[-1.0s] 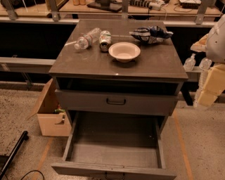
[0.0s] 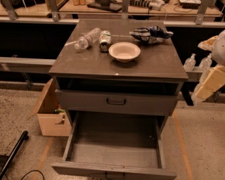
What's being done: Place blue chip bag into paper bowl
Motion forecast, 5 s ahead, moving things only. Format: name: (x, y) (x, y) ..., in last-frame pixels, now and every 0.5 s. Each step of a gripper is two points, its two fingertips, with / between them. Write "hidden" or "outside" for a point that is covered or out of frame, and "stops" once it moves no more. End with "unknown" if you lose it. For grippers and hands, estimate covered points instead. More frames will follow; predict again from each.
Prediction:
robot gripper with yellow fingers: (194, 101)/(199, 46) (184, 82)/(198, 37) (174, 68)/(192, 30) (173, 68)/(191, 31) (169, 63)/(191, 26) (165, 55)/(189, 18) (157, 52)/(182, 15) (148, 49)/(172, 16) (143, 47)/(166, 15) (143, 41)/(159, 18) (144, 34)/(152, 24)

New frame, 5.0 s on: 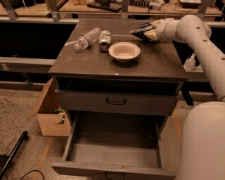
blue chip bag: (149, 32) (148, 32) (148, 26) (149, 18) (150, 14) (151, 12) (149, 14) (137, 22) (127, 29) (123, 37) (122, 41)
robot gripper with yellow fingers: (144, 34)/(152, 24) (145, 31)/(150, 24) (147, 24)/(151, 19) (149, 16)/(154, 10) (152, 11)/(155, 5) (152, 9)/(154, 4) (150, 9)/(151, 3) (138, 19)/(139, 12) (129, 27)/(130, 21) (126, 35)/(127, 29) (125, 42)/(128, 30)

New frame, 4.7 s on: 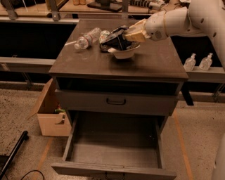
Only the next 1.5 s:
blue chip bag: (122, 39) (122, 43) (121, 46) (121, 48)
robot gripper with yellow fingers: (125, 37)/(126, 31) (125, 44)/(130, 29) (125, 52)/(133, 26) (126, 57)/(136, 24)

